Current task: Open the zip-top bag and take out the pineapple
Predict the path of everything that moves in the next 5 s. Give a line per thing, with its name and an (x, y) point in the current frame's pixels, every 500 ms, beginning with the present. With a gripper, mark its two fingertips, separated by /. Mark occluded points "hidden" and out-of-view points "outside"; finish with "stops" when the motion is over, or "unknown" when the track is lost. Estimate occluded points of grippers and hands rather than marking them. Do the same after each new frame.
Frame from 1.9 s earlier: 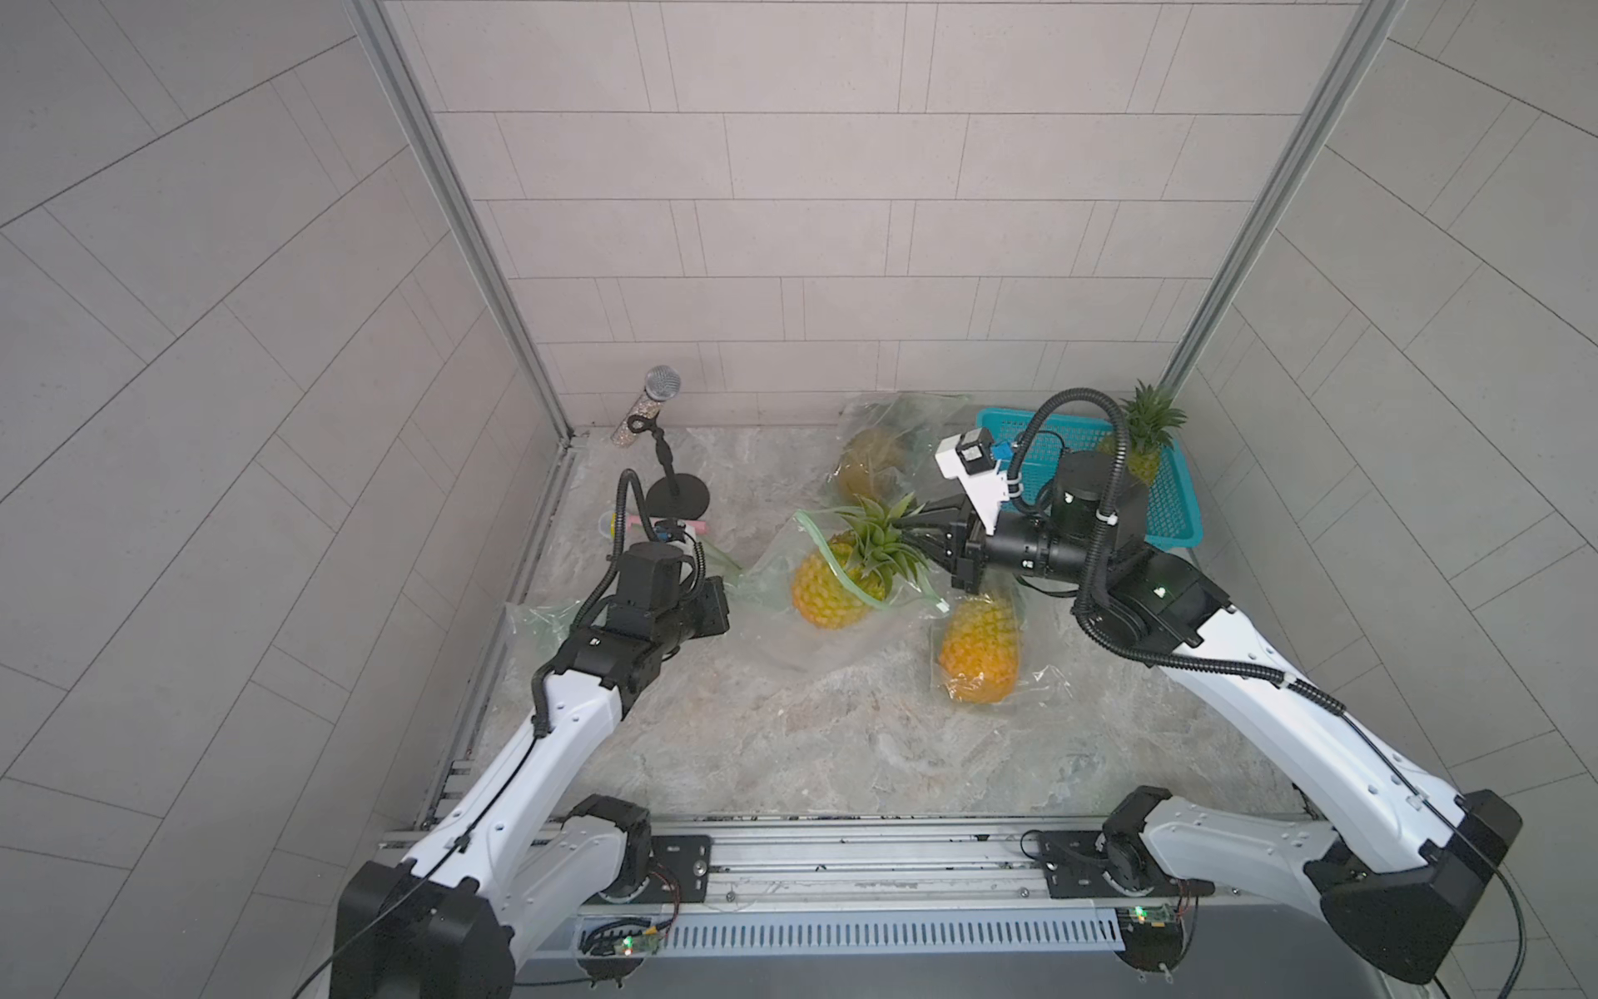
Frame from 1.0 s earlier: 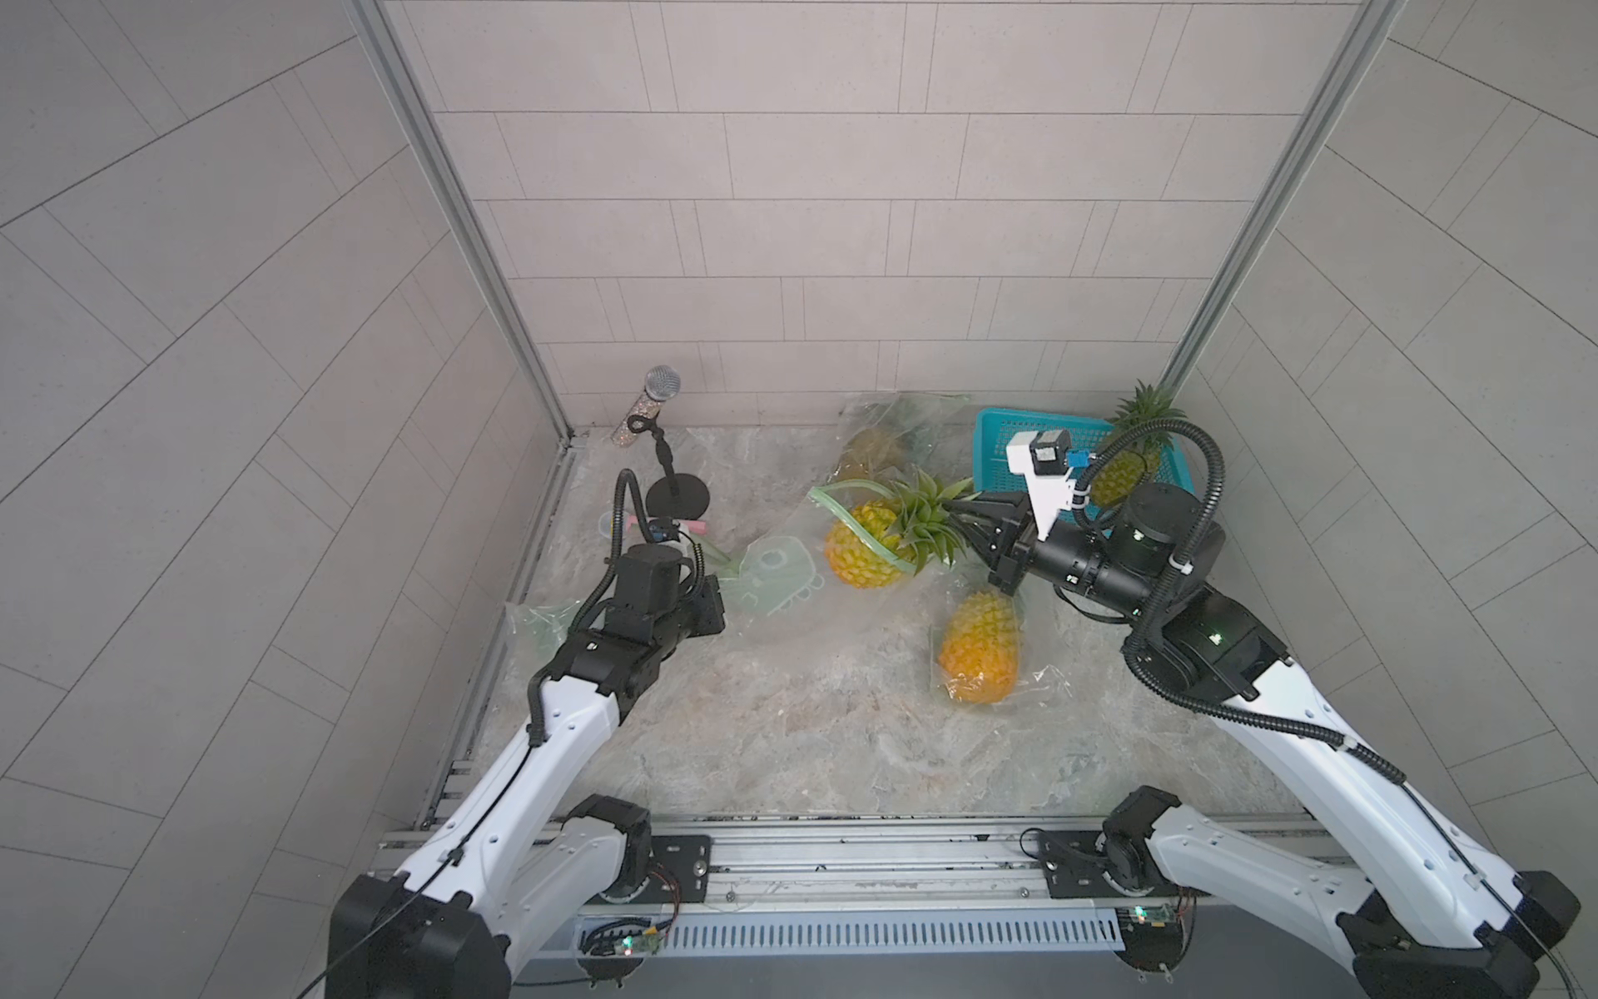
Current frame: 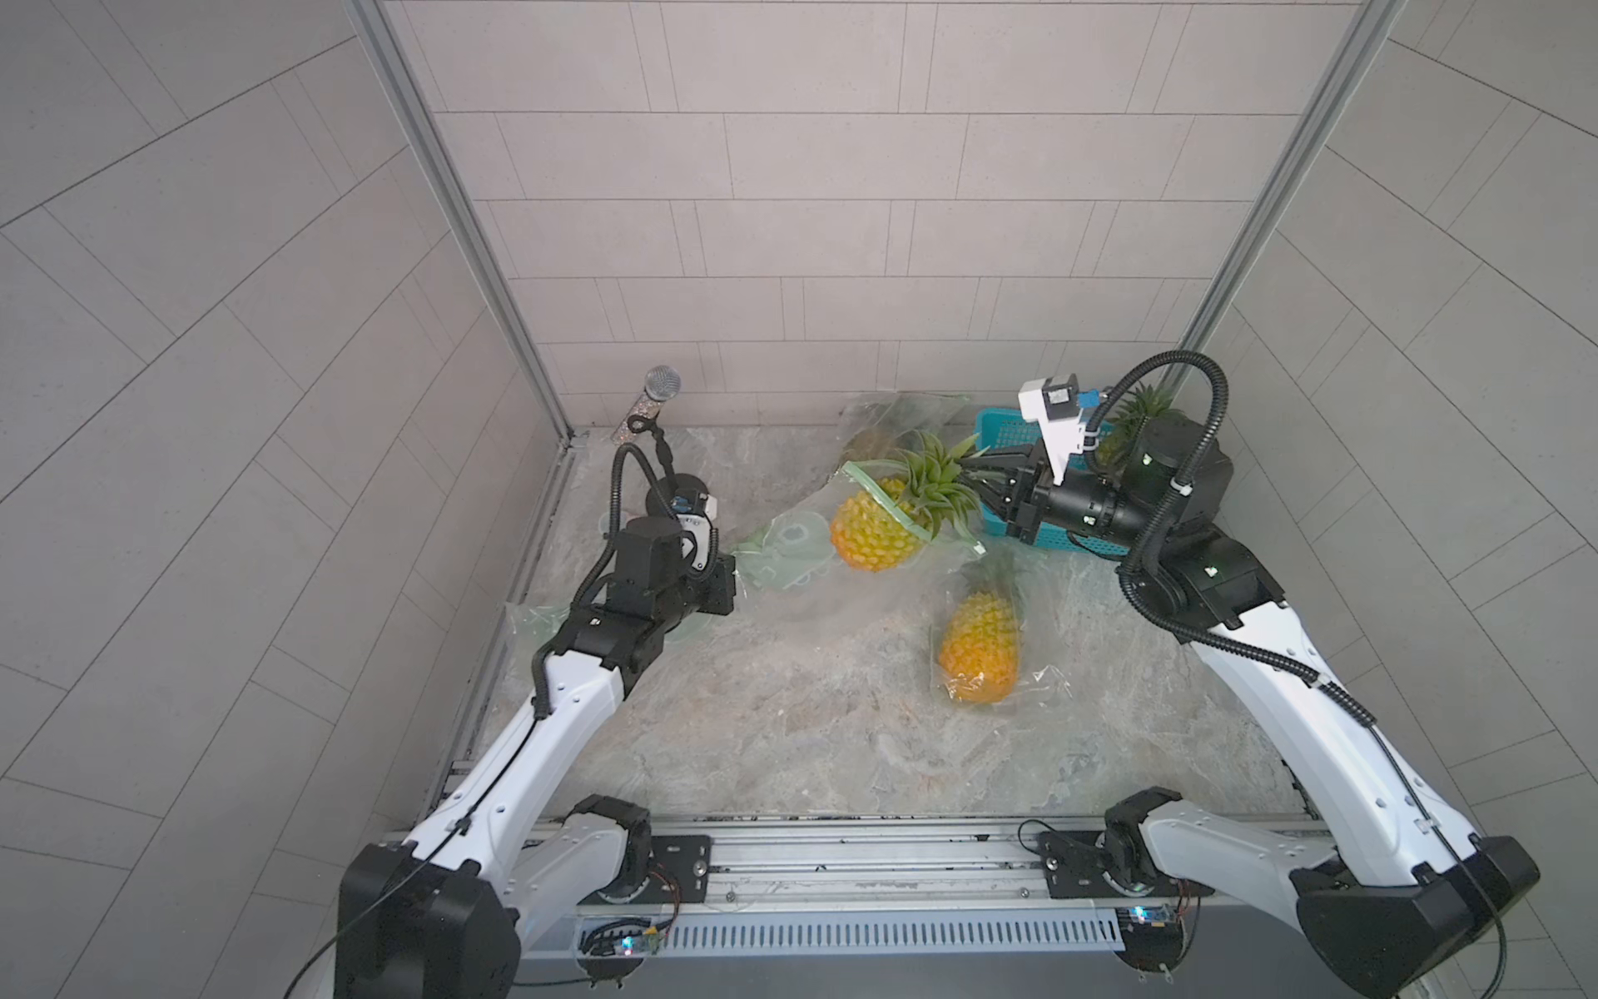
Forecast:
yellow pineapple: (896, 512) (929, 507) (931, 509) (944, 511) (962, 505) (979, 500) (987, 510) (993, 512) (994, 512) (1017, 504) (1033, 458)
clear zip-top bag: (826, 532) (802, 539) (799, 542) (803, 544) (804, 561) (783, 577) (721, 571) (657, 577) (652, 594) (650, 603) (641, 604)
left gripper: (734, 572)/(734, 572) (719, 569)/(719, 569) (717, 569)/(717, 569) (711, 566)/(711, 566) (704, 564)/(704, 564) (683, 564)/(683, 564) (636, 564)/(636, 564) (583, 568)/(583, 568) (549, 562)/(574, 552) (632, 529)/(649, 554) (685, 536)/(686, 566)
right gripper: (959, 462)/(959, 475) (996, 465)/(996, 480) (999, 465)/(999, 480) (1008, 470)/(1008, 483) (1021, 470)/(1020, 482) (1032, 469)/(1029, 481) (1033, 474)/(1029, 486) (1034, 473)/(1029, 485) (1034, 472)/(1029, 485) (1052, 460)/(1050, 474) (1068, 427)/(1068, 442)

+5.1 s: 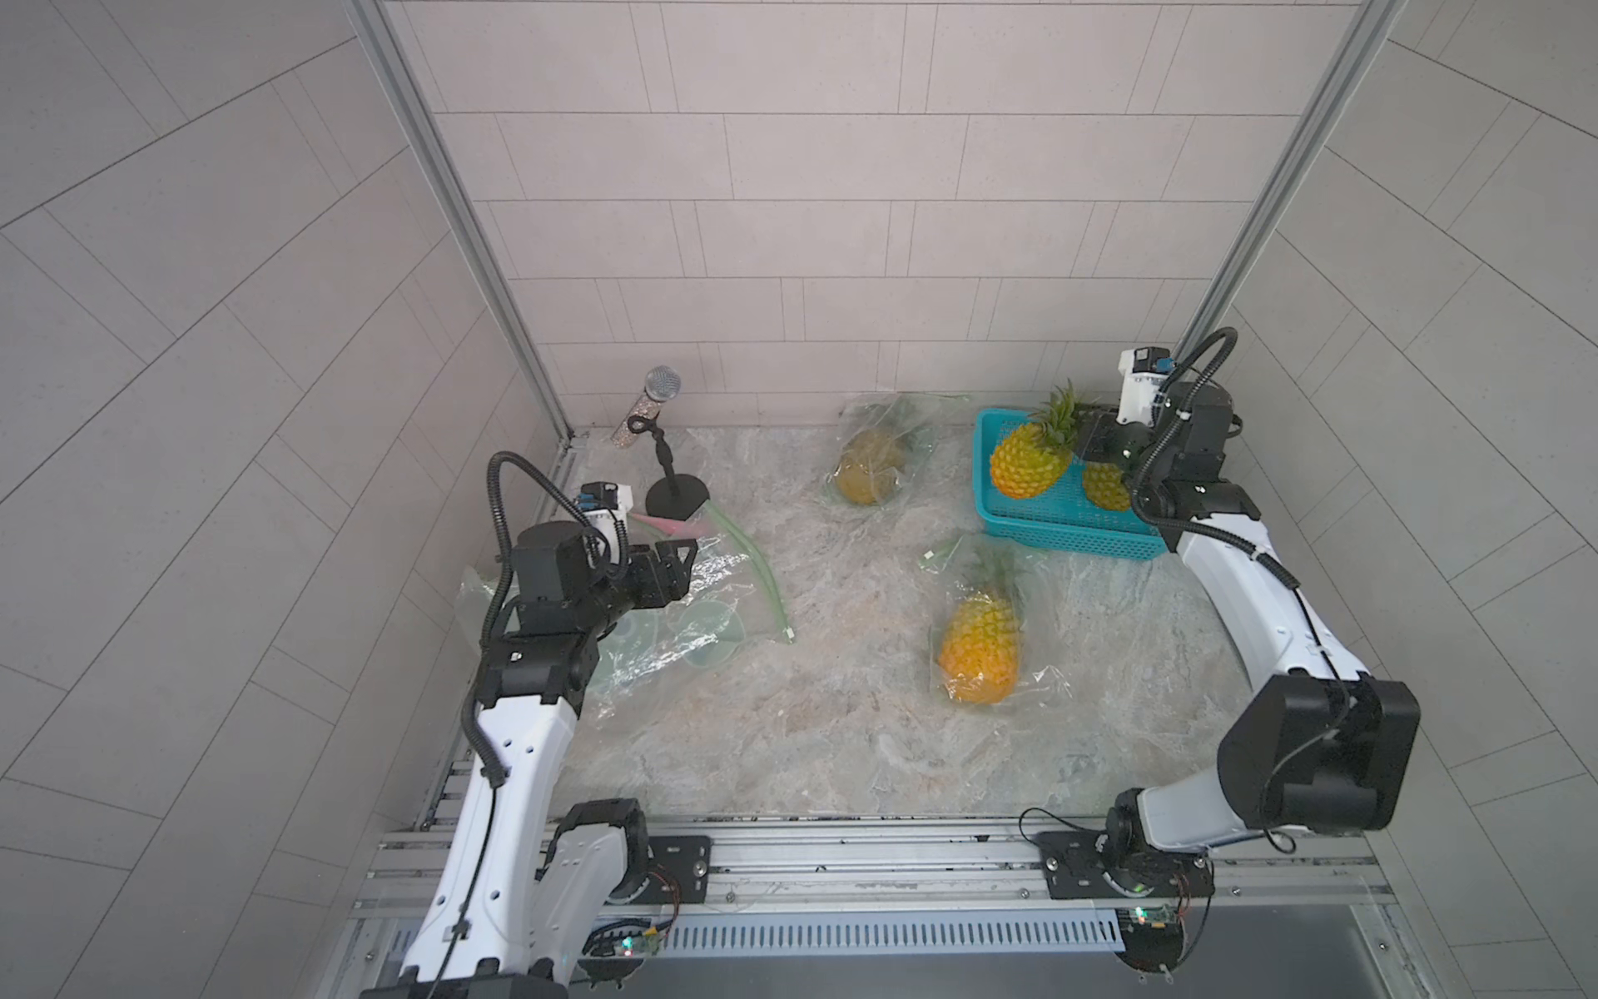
left gripper: (694, 539)/(692, 569) (699, 542)/(694, 572) (699, 542)/(694, 572) (700, 543)/(695, 572) (702, 544)/(697, 572) (702, 545)/(697, 572) (703, 546)/(698, 572) (705, 547)/(700, 573) (740, 557)/(732, 585) (837, 586)/(822, 617) (916, 611)/(899, 633)
right gripper: (1071, 420)/(1071, 435) (1069, 400)/(1069, 415) (1069, 410)/(1074, 422) (1065, 411)/(1078, 427) (1062, 403)/(1076, 427) (1041, 427)/(1046, 453) (996, 496)/(1003, 517) (970, 545)/(975, 559) (978, 553)/(980, 559) stops

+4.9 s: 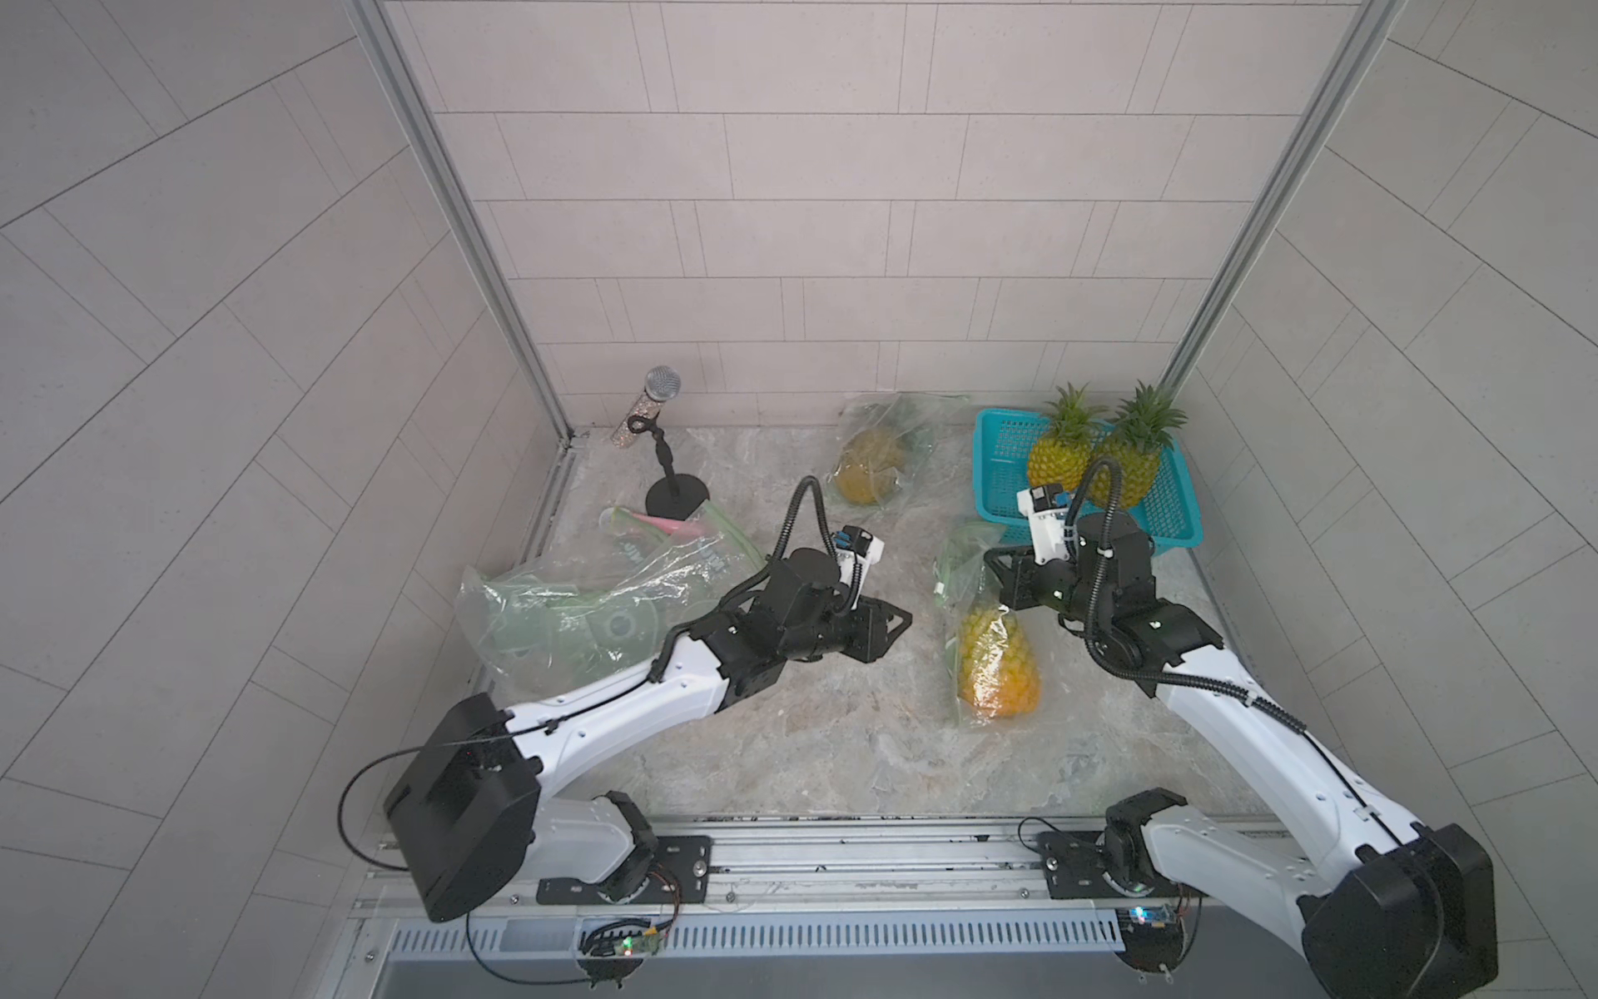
orange-yellow pineapple: (994, 647) (994, 647) (994, 647) (996, 652) (994, 639) (967, 637) (951, 641) (935, 634) (925, 638) (916, 645) (911, 651)
clear zip-top bag: (989, 629) (989, 629) (989, 629) (989, 634) (986, 637) (963, 633) (951, 626) (937, 612) (925, 619) (913, 632) (906, 644)
left gripper: (911, 614)/(894, 637) (936, 599)/(921, 619) (946, 594)/(939, 604) (939, 579)/(936, 582) (936, 554)/(936, 557) (949, 540)/(949, 542) (969, 531)/(969, 533) (962, 537)/(962, 540) (949, 543)/(949, 545) (936, 547)/(936, 549) (927, 558)/(927, 560)
right gripper: (984, 554)/(984, 557) (986, 552)/(986, 554) (986, 552)/(986, 554) (989, 547)/(989, 554) (1016, 532)/(999, 544) (995, 569)/(984, 588) (959, 595)/(945, 615) (963, 591)/(944, 617) (973, 559)/(953, 590) (981, 520)/(961, 557) (968, 504)/(956, 545)

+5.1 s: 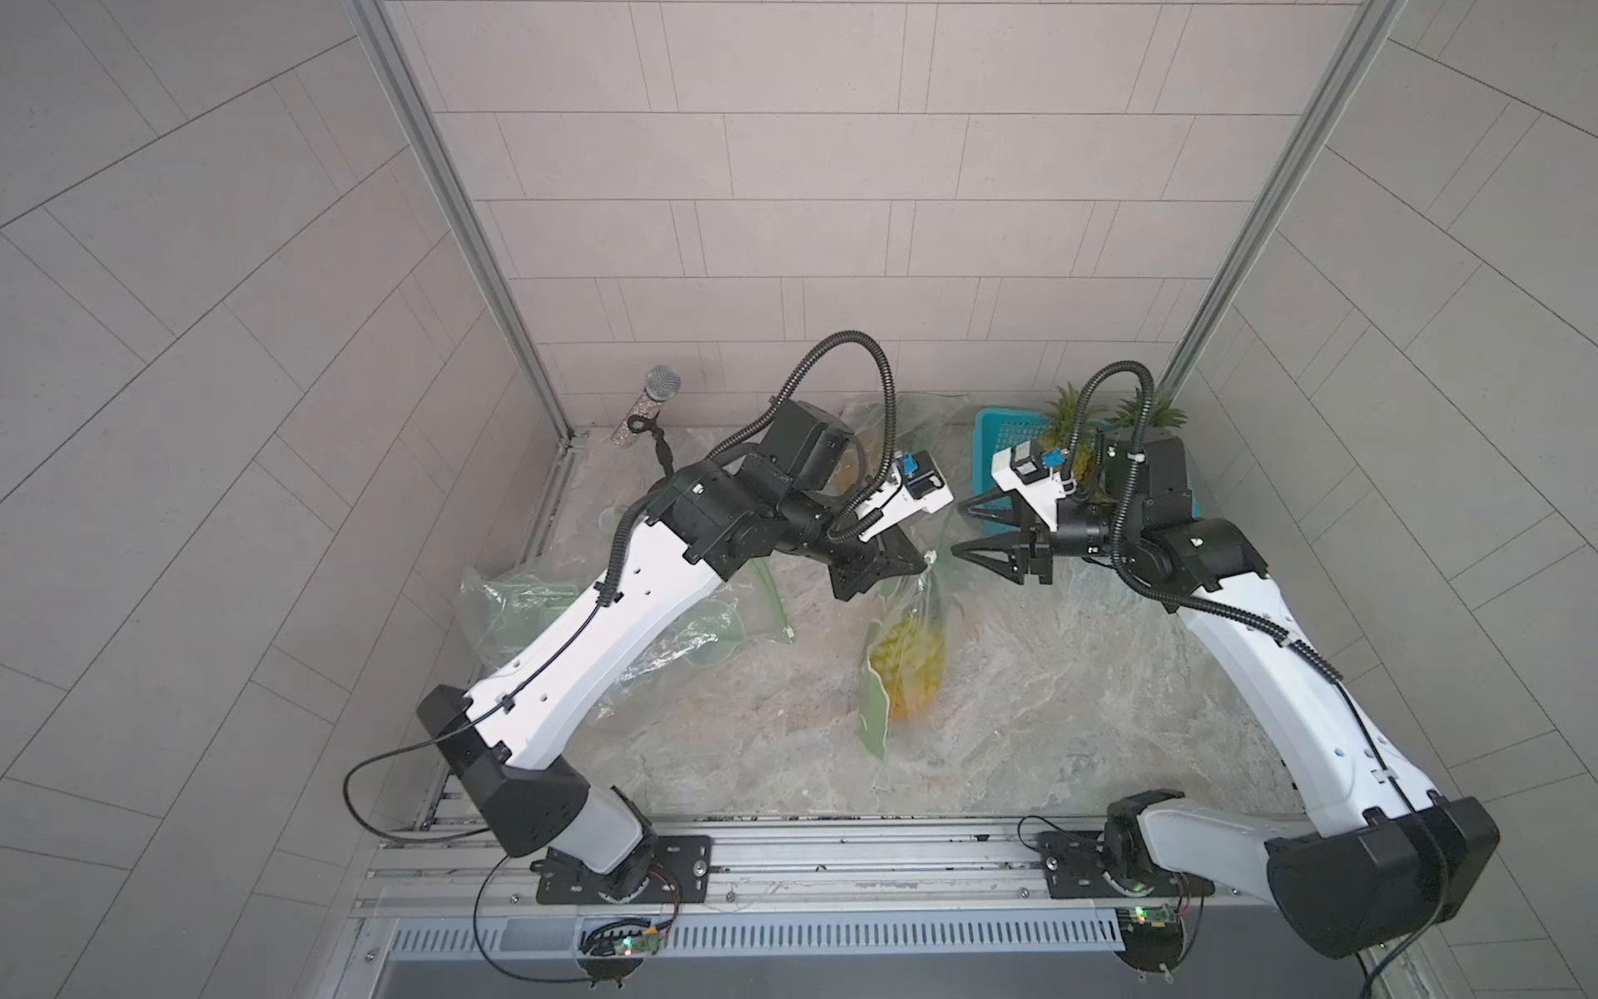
left gripper: (926, 562)/(926, 564) (916, 566)/(916, 568) (889, 565)/(889, 568) (854, 556)/(865, 573) (828, 546)/(851, 576) (852, 538)/(867, 555) (860, 543)/(869, 557) (866, 552)/(866, 554) stops
right gripper: (959, 507)/(951, 549) (936, 531)/(932, 553) (937, 556)/(937, 560) (932, 562)/(932, 564) (924, 562)/(924, 564) (924, 562)/(924, 564) (924, 562)/(924, 564) (921, 559)/(921, 564) (898, 536)/(892, 571) (871, 550)/(869, 579) (868, 563)/(868, 576)

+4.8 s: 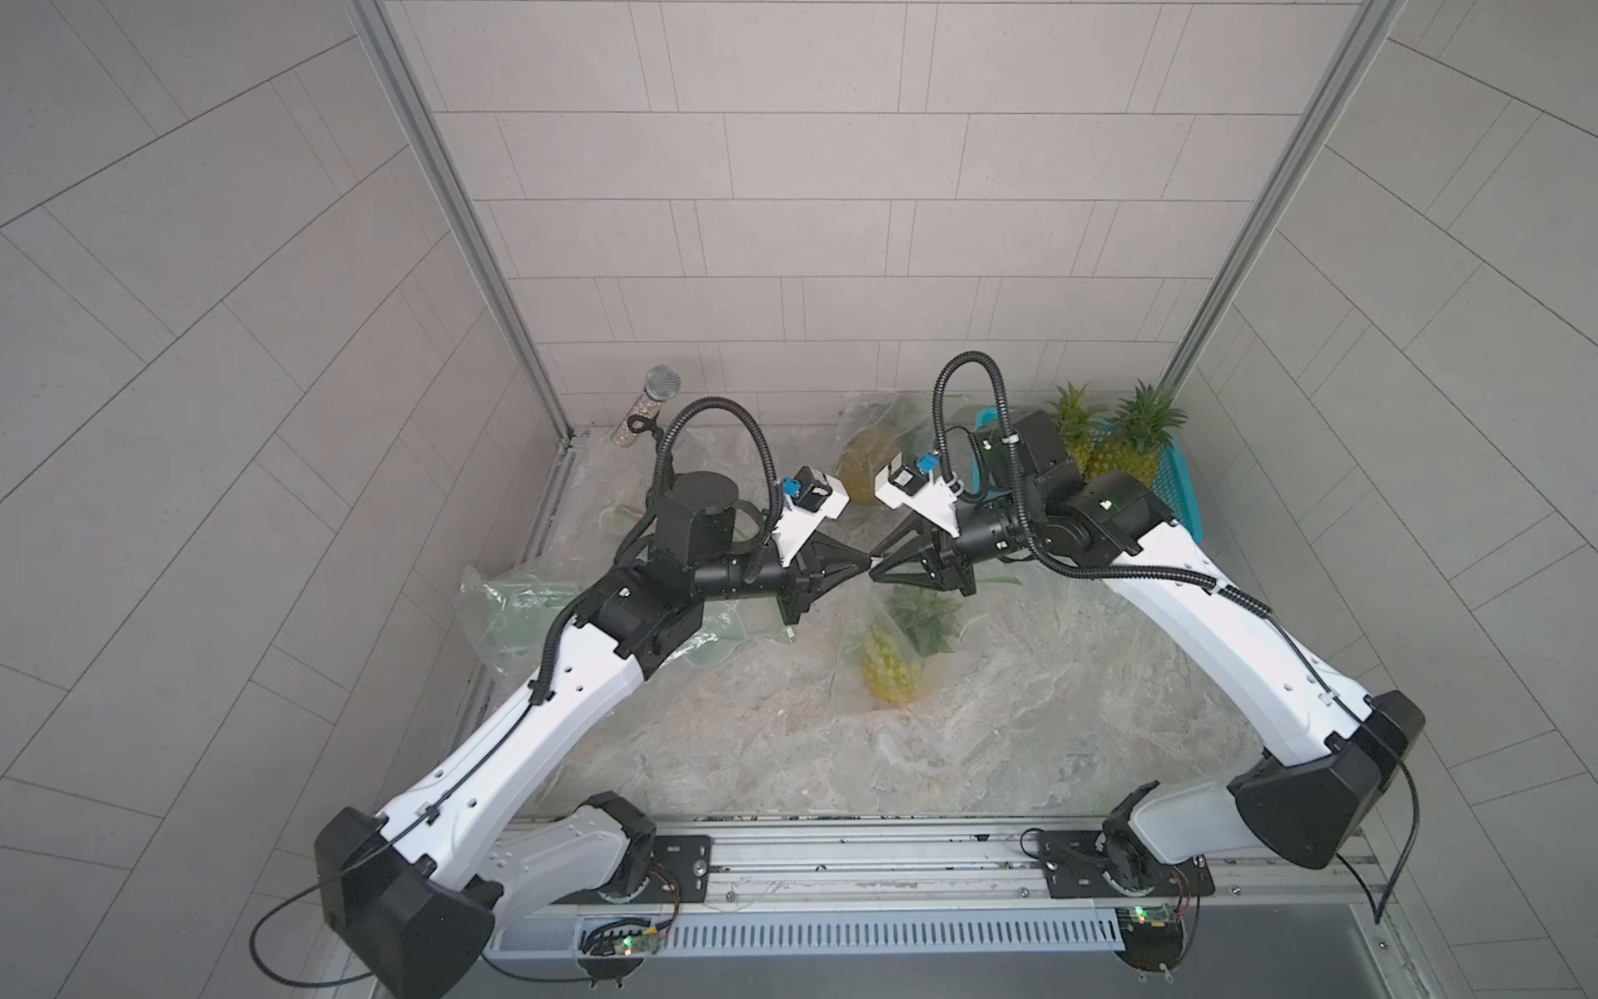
orange-yellow pineapple: (899, 647) (889, 648) (881, 649) (879, 649) (877, 649) stops
clear zip-top bag: (909, 632) (899, 632) (888, 632) (878, 633) (868, 634) (863, 634) (861, 634) (861, 634) (870, 634) stops
left gripper: (871, 559)/(871, 562) (855, 558)/(855, 561) (835, 557)/(835, 560) (810, 559)/(810, 562) (785, 562)/(785, 564) (775, 562)/(775, 564) (768, 562)/(768, 564) (764, 562)/(764, 564) (799, 571)/(799, 573) stops
right gripper: (869, 562)/(869, 577) (868, 565)/(868, 574) (868, 567)/(868, 572) (891, 573)/(891, 577) (913, 579)/(913, 581) (934, 581)/(934, 584) (951, 582)/(951, 584) (956, 582)/(956, 584) (961, 597)/(961, 602) (957, 593)/(957, 598) (934, 569)/(930, 592)

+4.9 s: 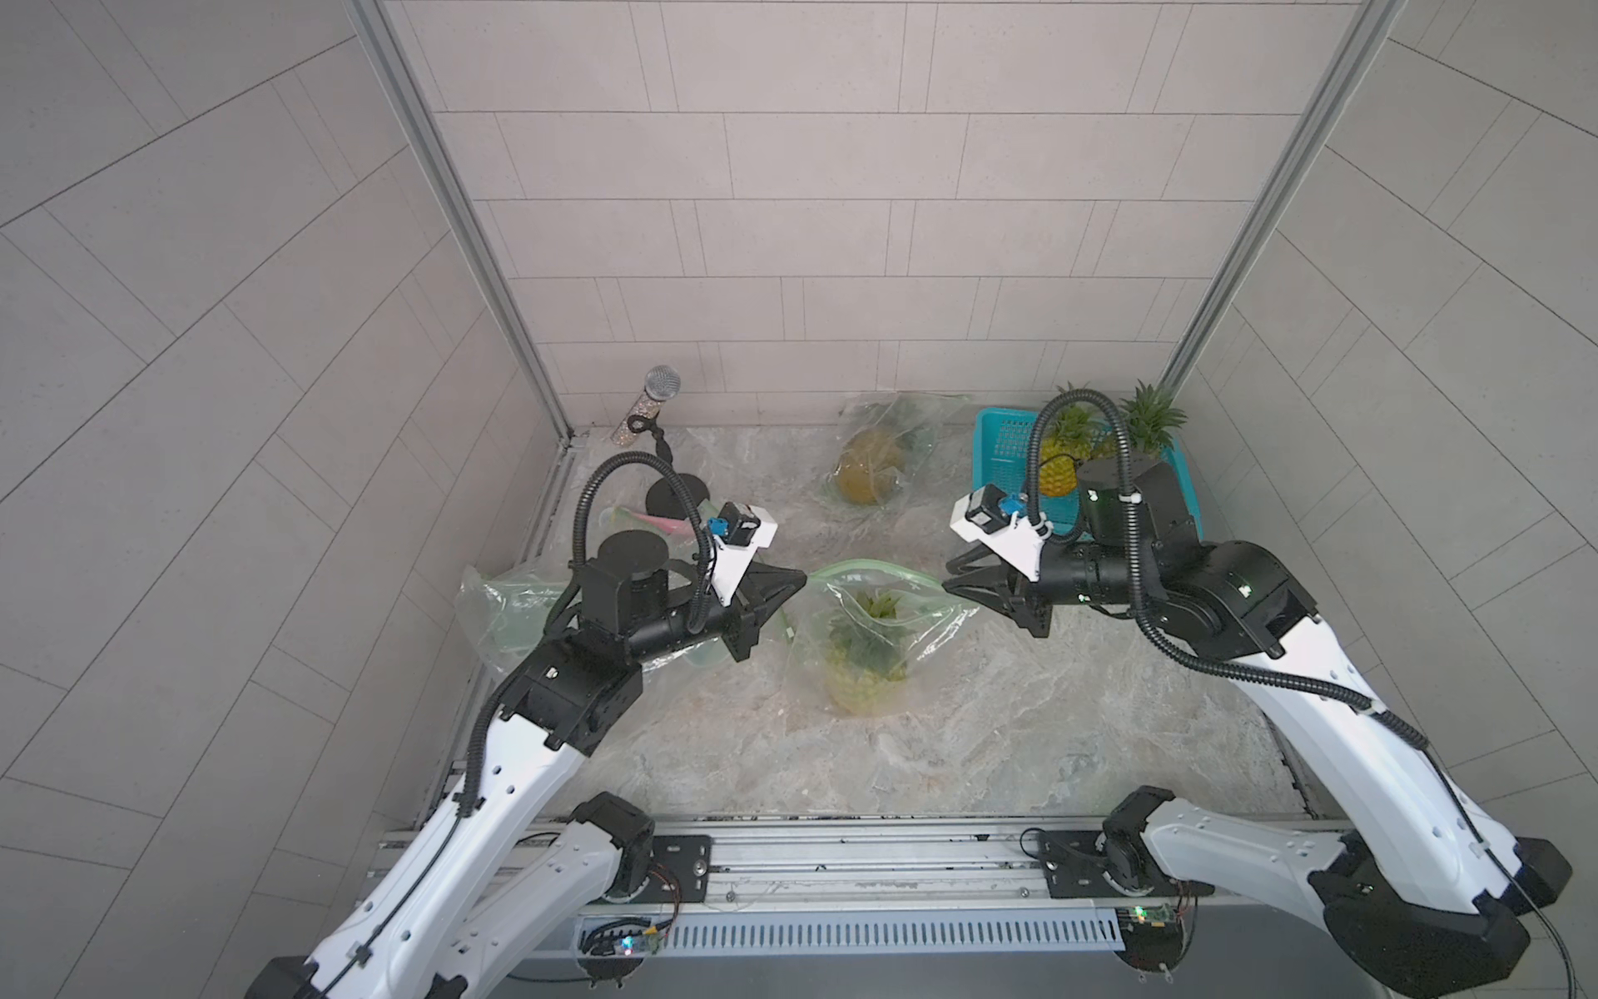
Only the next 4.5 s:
orange-yellow pineapple: (866, 657) (866, 657) (866, 657) (868, 657) (868, 657) (869, 656) (880, 638) (889, 594) (885, 576) (881, 570)
clear zip-top bag: (876, 637) (873, 637) (870, 637) (867, 640) (864, 643) (865, 644) (881, 628) (891, 574) (883, 554) (880, 546)
left gripper: (807, 577)/(807, 579) (807, 577)/(807, 579) (807, 577)/(807, 579) (808, 580)/(808, 582) (807, 584)/(807, 587) (791, 580)/(800, 589) (747, 562)/(780, 581) (724, 559)/(752, 562) (734, 551)/(760, 556) (753, 539)/(778, 544)
right gripper: (946, 564)/(941, 587) (900, 582)/(899, 605) (872, 594)/(874, 618) (860, 603)/(869, 625) (856, 610)/(867, 626) (863, 612)/(870, 622) (896, 592)/(900, 603) (936, 544)/(939, 557) (941, 522)/(943, 534) (940, 514)/(942, 526)

